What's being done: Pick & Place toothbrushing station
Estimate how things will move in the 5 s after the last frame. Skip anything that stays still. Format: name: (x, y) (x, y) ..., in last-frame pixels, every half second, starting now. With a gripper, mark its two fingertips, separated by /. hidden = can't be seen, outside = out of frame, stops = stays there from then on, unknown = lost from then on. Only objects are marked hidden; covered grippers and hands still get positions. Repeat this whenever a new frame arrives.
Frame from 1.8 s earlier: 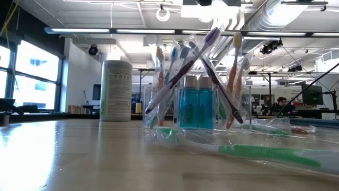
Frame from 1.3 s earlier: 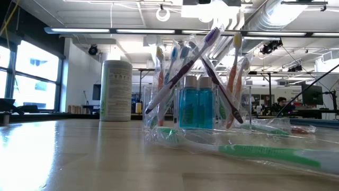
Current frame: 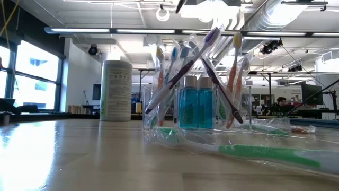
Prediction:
wrapped purple toothbrush: (181, 4) hidden (213, 2) (213, 2) (212, 3) (215, 3) (226, 3) (264, 4) (282, 18) (264, 33) (239, 44)
robot's left gripper: outside outside outside outside outside outside outside outside outside (153, 23)/(157, 22) (148, 35)/(152, 33)
robot's right gripper: outside outside outside outside outside outside outside outside outside (256, 7)/(255, 8) (232, 27)/(231, 27)

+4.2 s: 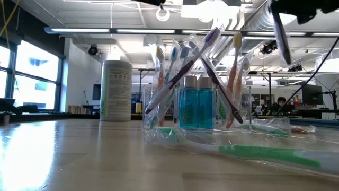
wrapped purple toothbrush: (280, 27) (254, 37) (229, 48) (225, 69) (228, 77) (228, 76) (228, 75) stops
robot's left gripper: (162, 4)/(166, 1) (149, 33)/(154, 31) (148, 35)/(152, 33) (148, 35)/(153, 32) (148, 35)/(153, 32) (148, 36)/(153, 33) (148, 36)/(152, 33) (148, 36)/(152, 33) (147, 38)/(151, 36) stops
robot's right gripper: (272, 7)/(272, 8) (246, 8)/(246, 9) (225, 34)/(224, 35) (218, 68)/(217, 69) (220, 77)/(218, 80) (221, 69)/(216, 76) (228, 59)/(219, 69) (242, 34)/(231, 45) (255, 62)/(246, 72) (271, 102)/(266, 104) (266, 122)/(260, 121)

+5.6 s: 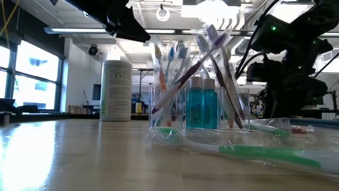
wrapped orange toothbrush: (279, 128) (277, 126) (271, 111) (259, 74) (252, 40) (261, 14) (248, 5) (235, 7) (234, 10) (237, 12) hidden
robot's left gripper: (147, 40)/(150, 37) (145, 43)/(148, 40) (147, 42)/(149, 38) (149, 38)/(151, 34) (155, 39)/(156, 34) (168, 13)/(166, 3) outside outside outside outside outside
robot's right gripper: (268, 133)/(263, 132) (269, 134)/(269, 134) (276, 115)/(276, 115) (264, 80)/(264, 80) (252, 43)/(252, 43) (249, 2)/(248, 2) outside outside outside (225, 1)/(225, 2) outside/(234, 0)

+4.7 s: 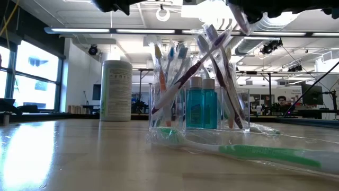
wrapped purple toothbrush: (227, 73) (227, 73) (227, 73) (227, 73) (226, 73) (216, 73) stops
wrapped orange toothbrush: (238, 13) hidden (177, 21) (165, 48) (156, 71) (148, 77) (149, 75) (150, 74) stops
clear toiletry organizer: (200, 109) (200, 109) (200, 109) (200, 109) (198, 109) (188, 108) stops
robot's left gripper: outside outside outside (181, 22)/(181, 22) (170, 49)/(170, 49) (163, 58)/(163, 57) (164, 56)/(164, 55) (167, 69)/(167, 68) (171, 63)/(171, 62) stops
robot's right gripper: (227, 1)/(226, 3) outside/(243, 1) outside/(247, 3) (250, 3)/(247, 9) (250, 4)/(248, 10) (250, 4)/(248, 10) (246, 12)/(245, 17) stops

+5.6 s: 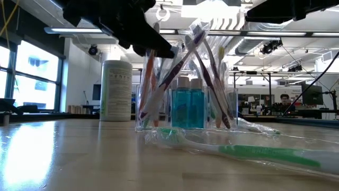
wrapped blue toothbrush: hidden hidden hidden hidden hidden hidden hidden hidden hidden (93, 37) (115, 25)
robot's left gripper: (173, 55)/(170, 48) (158, 32)/(151, 20) (90, 34)/(83, 18) (1, 64)/(9, 60) outside outside outside outside outside (67, 53)/(67, 53) outside
robot's right gripper: (247, 15)/(245, 19) (247, 16)/(246, 20) (247, 18)/(246, 22) (247, 21)/(245, 23) (244, 25)/(242, 25) (244, 24)/(242, 25) (245, 29)/(243, 28) (246, 32)/(244, 32) (246, 35)/(244, 34) (246, 34)/(244, 35) (247, 36)/(245, 37)

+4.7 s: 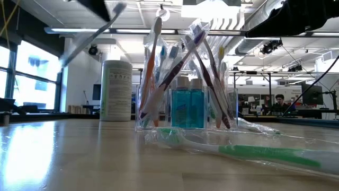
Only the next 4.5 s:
wrapped blue toothbrush: (93, 37) (128, 22) (158, 30) (166, 45) (160, 58) (156, 74) (160, 85) stops
robot's left gripper: (108, 24)/(108, 24) outside (170, 5)/(170, 5) (172, 27)/(172, 27) (161, 44)/(161, 44) (155, 55)/(155, 55) (163, 72)/(163, 72) (162, 76)/(162, 74) (162, 68)/(165, 63) (157, 66)/(159, 61)

